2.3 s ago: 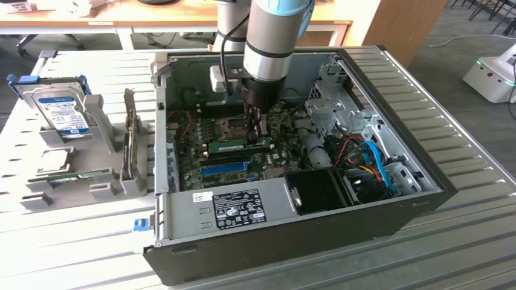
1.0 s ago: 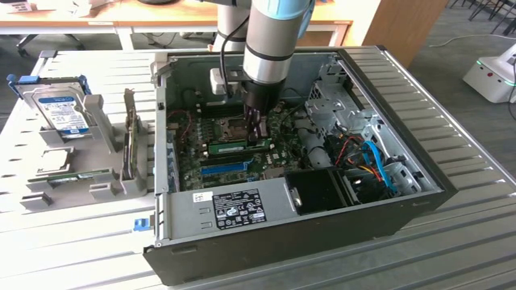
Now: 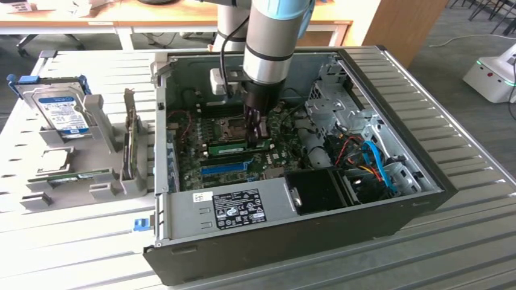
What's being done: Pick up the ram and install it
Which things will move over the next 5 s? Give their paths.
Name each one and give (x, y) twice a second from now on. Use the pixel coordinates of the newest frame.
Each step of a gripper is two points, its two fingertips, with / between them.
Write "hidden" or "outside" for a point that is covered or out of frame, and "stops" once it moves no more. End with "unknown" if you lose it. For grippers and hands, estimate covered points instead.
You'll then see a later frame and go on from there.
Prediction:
black robot gripper: (252, 147)/(252, 143) (252, 147)/(252, 142) (252, 147)/(252, 141) (253, 146)/(252, 139) (253, 144)/(252, 136) (254, 138)/(252, 130) (254, 133)/(252, 125) (255, 128)/(253, 120) (256, 124)/(254, 116) (256, 120)/(254, 112) (257, 117)/(255, 109)

